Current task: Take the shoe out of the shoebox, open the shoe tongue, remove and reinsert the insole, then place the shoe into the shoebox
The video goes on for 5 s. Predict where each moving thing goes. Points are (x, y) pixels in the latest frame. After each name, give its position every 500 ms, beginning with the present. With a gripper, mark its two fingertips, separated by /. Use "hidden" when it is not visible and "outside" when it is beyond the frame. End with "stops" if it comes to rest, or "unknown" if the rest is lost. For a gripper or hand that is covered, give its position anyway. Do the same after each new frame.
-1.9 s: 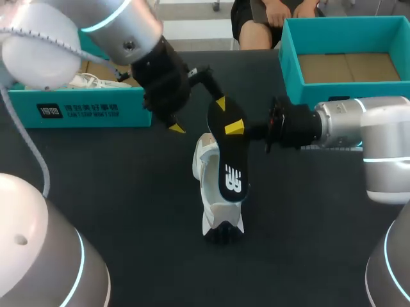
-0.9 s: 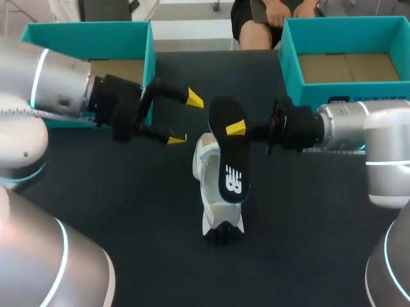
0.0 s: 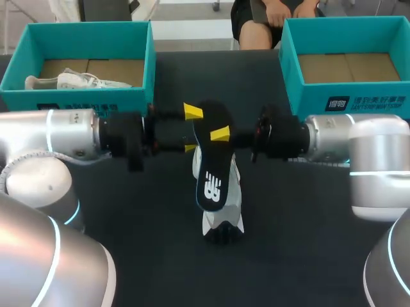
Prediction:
black insole: (215, 154) (213, 152) (212, 153) (211, 157) (197, 148) (189, 142) (182, 138) (183, 139) (182, 153) (183, 200) (187, 205)
robot's left gripper: (202, 117)/(200, 143) (207, 123)/(207, 132) (216, 127)/(216, 132) (217, 132)/(217, 134) (208, 126)/(208, 128) (199, 126)/(199, 129) (199, 126)/(199, 129) (199, 126)/(199, 129) (201, 139)/(201, 142) (206, 184)/(205, 186) (212, 192)/(212, 195)
robot's right gripper: (210, 141)/(210, 142) (209, 139)/(208, 140) (208, 140)/(207, 141) (209, 141)/(209, 145) (217, 134)/(223, 147) (218, 139)/(229, 135) (218, 137)/(230, 130) (246, 154)/(251, 130) (254, 162)/(256, 130) (262, 185)/(259, 151) (262, 191)/(258, 158)

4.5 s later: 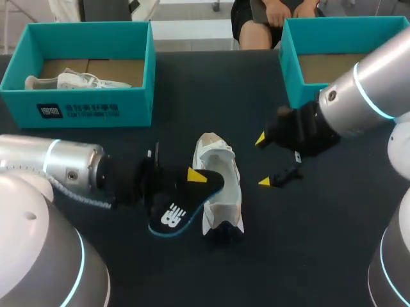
black insole: (183, 200) (187, 205) (190, 209) (194, 212) (201, 210) (209, 207) (214, 208) (217, 206) (219, 201) (220, 196) (220, 194)
robot's left gripper: (206, 184)/(205, 186) (212, 192)/(212, 195) (208, 195)/(208, 198) (208, 197)/(208, 200) (212, 192)/(212, 195) (221, 195)/(221, 197) (223, 197)/(222, 199) (225, 194)/(225, 196) (225, 192)/(225, 194) (225, 183)/(224, 196) (224, 185)/(223, 197)
robot's right gripper: (262, 185)/(259, 151) (262, 191)/(258, 158) (264, 194)/(258, 160) (255, 194)/(249, 162) (249, 196)/(245, 164) stops

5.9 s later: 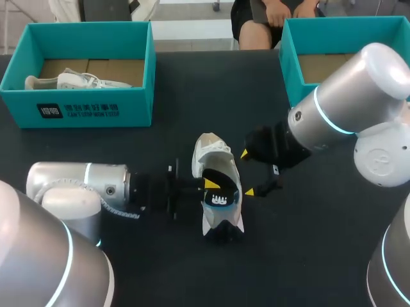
black insole: (220, 189) (222, 195) (220, 193) (218, 185) (219, 182) stops
robot's left gripper: (218, 191)/(218, 194) (222, 185)/(221, 201) (220, 193)/(220, 205) (216, 198)/(216, 200) (220, 187)/(219, 199) (219, 187)/(219, 201) (220, 198)/(220, 200) (219, 193)/(219, 195) (219, 186)/(219, 199) (218, 188)/(218, 203) (208, 187)/(207, 203)

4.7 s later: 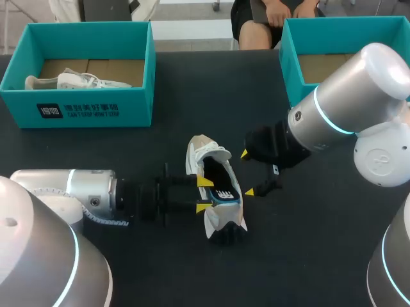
robot's left gripper: (213, 188)/(213, 204) (207, 185)/(205, 201) (204, 157)/(195, 188) (206, 142)/(185, 175) (207, 142)/(185, 174) (205, 143)/(182, 174) (205, 136)/(176, 163) (213, 138)/(186, 155) (218, 156)/(215, 157) (213, 172)/(212, 173) (219, 192)/(219, 192)
robot's right gripper: (249, 196)/(245, 164) (249, 196)/(245, 164) (249, 196)/(245, 164) (249, 196)/(245, 164) (249, 196)/(245, 164) (280, 187)/(272, 157) (310, 168)/(299, 136) (329, 159)/(317, 126) stops

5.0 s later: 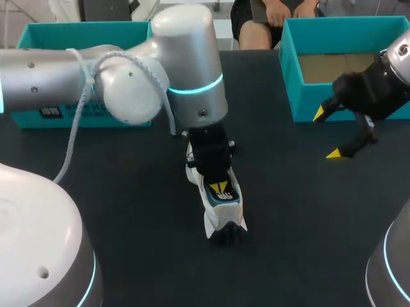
robot's left gripper: (219, 192)/(219, 192) (219, 201)/(219, 202) (221, 203)/(220, 203) (221, 215)/(220, 215) (226, 209)/(226, 209) (227, 215)/(227, 215) (229, 217)/(229, 217) (224, 209)/(223, 209) (221, 202)/(220, 202) (218, 184)/(218, 185) (228, 177)/(209, 182)

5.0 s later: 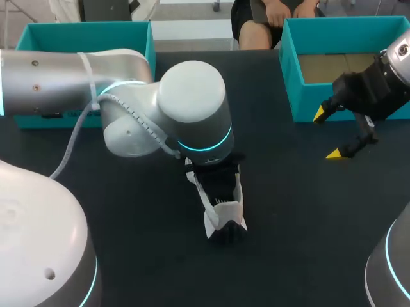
robot's left gripper: (228, 177)/(209, 182) (233, 175)/(199, 182) (232, 162)/(196, 169) (220, 150)/(197, 155) (219, 158)/(207, 160) (217, 166)/(204, 168) (221, 178)/(208, 181) (221, 167)/(208, 171) (223, 177)/(211, 181) (226, 161)/(207, 175) (229, 160)/(202, 182)

